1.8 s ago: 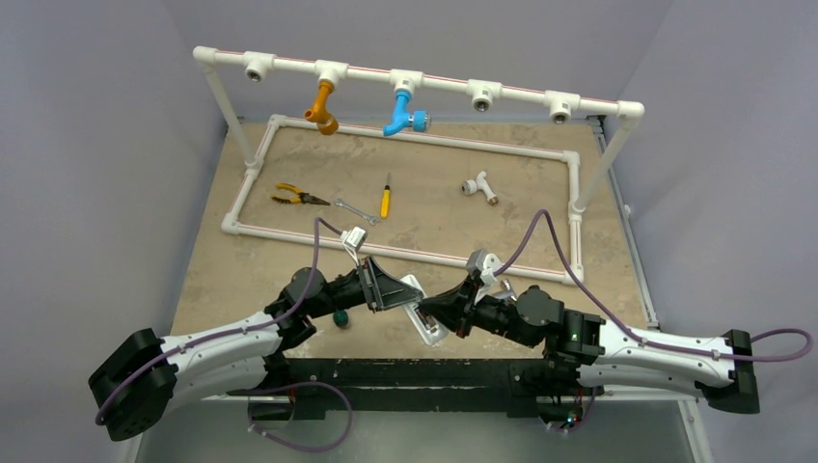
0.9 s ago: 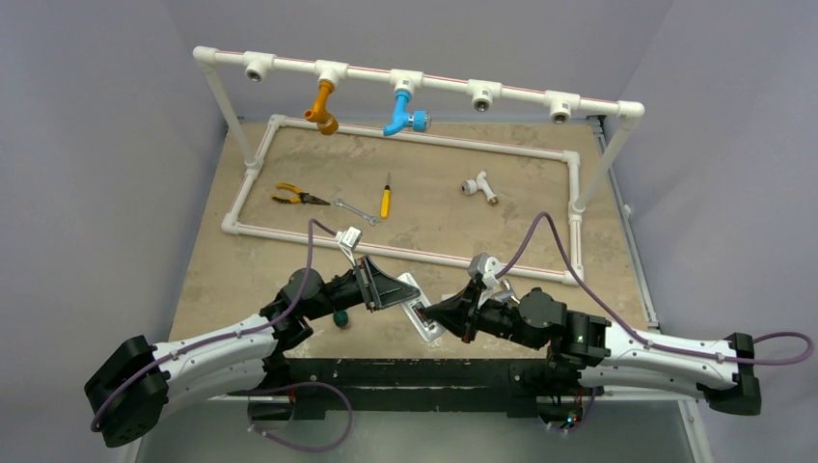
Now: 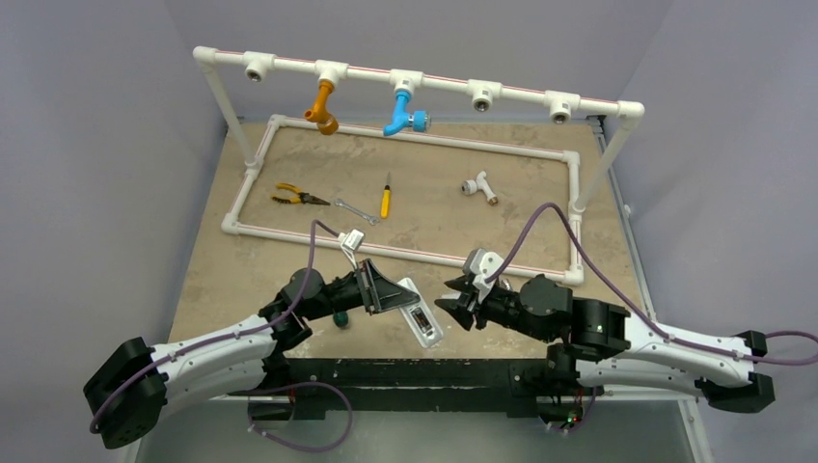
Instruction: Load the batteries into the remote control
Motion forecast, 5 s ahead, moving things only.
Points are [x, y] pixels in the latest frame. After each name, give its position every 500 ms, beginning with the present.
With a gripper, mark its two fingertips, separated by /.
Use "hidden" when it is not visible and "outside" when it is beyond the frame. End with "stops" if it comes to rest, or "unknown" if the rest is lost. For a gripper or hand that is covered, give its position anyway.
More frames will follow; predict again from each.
white remote control: [419, 312] [415, 327] [417, 330] [418, 331] [417, 332] [417, 333] [417, 333] [417, 334] [415, 336] [417, 331] [417, 329]
black battery: [422, 321] [417, 335] [419, 338] [419, 340] [419, 340] [419, 341] [419, 342] [418, 343] [418, 345] [419, 340] [419, 336]
robot's left gripper: [417, 296]/[419, 296] [418, 311]/[419, 312] [420, 314]/[422, 315] [420, 315]/[422, 316] [420, 316]/[422, 317] [420, 316]/[422, 317] [420, 317]/[422, 318] [420, 317]/[422, 318] [420, 319]/[422, 320] [420, 316]/[422, 316] [419, 312]/[422, 313]
robot's right gripper: [435, 300]/[443, 284] [444, 334]/[445, 294] [426, 351]/[422, 329] [416, 348]/[413, 335] [415, 349]/[412, 336] [415, 343]/[413, 331] [416, 338]/[414, 328] [415, 339]/[414, 334] [417, 338]/[416, 336] [417, 340]/[416, 338] [425, 332]/[424, 328]

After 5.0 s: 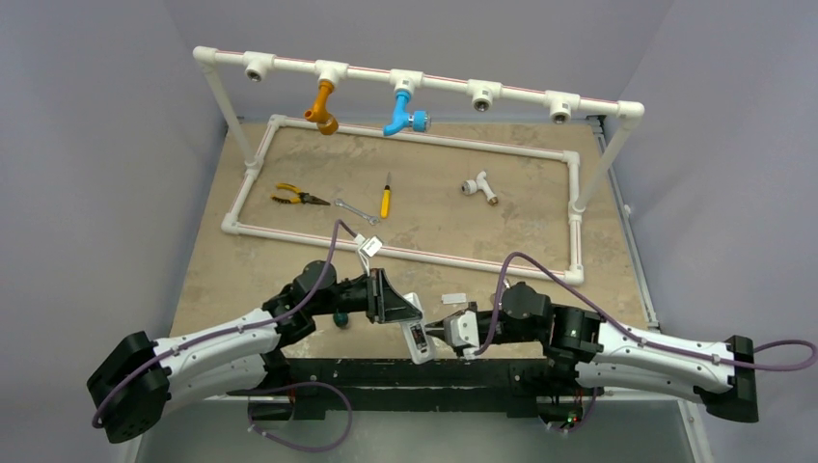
robot's left gripper: [419, 312]/[421, 313] [409, 311]/[412, 312] [407, 313]/[410, 314] [405, 315]/[408, 316] stops
robot's right gripper: [426, 331]/[425, 326] [450, 291]/[457, 284] [465, 293]/[476, 291] [460, 296]/[471, 295] [461, 288]/[463, 288] [464, 298]/[466, 298] [455, 308]/[457, 308] [455, 310]/[469, 307] [442, 308]/[454, 305] stops

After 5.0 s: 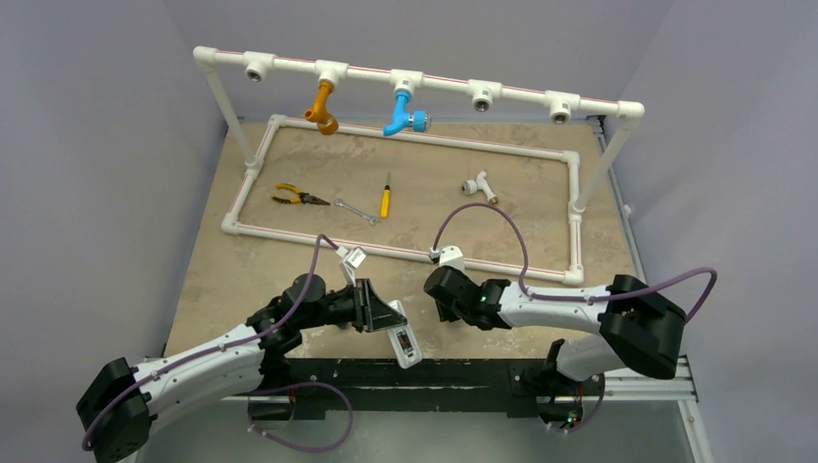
robot's right gripper: [441, 308]/[449, 305] [439, 308]/[450, 305] [430, 311]/[438, 308] [428, 310]/[429, 310] [437, 316]/[444, 314] [434, 323]/[448, 317] [432, 320]/[447, 314] [431, 313]/[441, 310] stops

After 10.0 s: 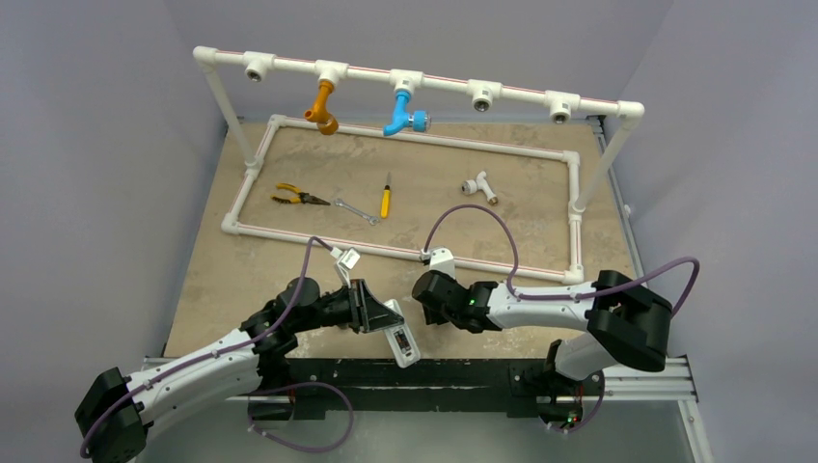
white remote control: [400, 334] [400, 334] [400, 334] [400, 334] [399, 335] [397, 335] [386, 323] [377, 313] stops
black battery: [401, 342] [401, 342] [401, 342] [401, 342] [400, 343] [400, 342] [390, 331] [381, 321] stops
robot's left gripper: [400, 317]/[403, 318] [400, 318]/[403, 318] [400, 318]/[403, 318] [400, 317]/[403, 318] [399, 319]/[402, 320] [398, 319]/[401, 320] [381, 301]/[383, 303] [374, 297]/[376, 298] stops

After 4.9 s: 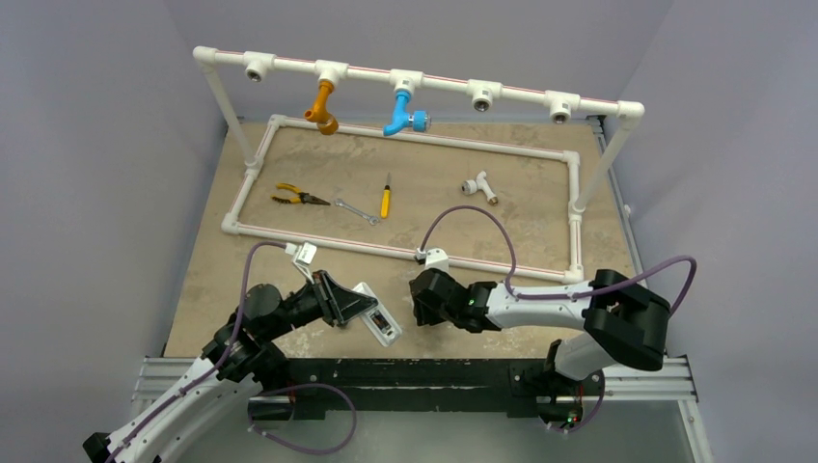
robot's right gripper: [417, 313]/[430, 309] [416, 311]/[428, 307] [416, 312]/[428, 307] [417, 312]/[429, 308] [416, 311]/[428, 307] [416, 311]/[428, 306] [415, 311]/[427, 307] [411, 308]/[422, 306] [414, 307]/[426, 304] [421, 309]/[433, 306] [439, 310]/[450, 304]

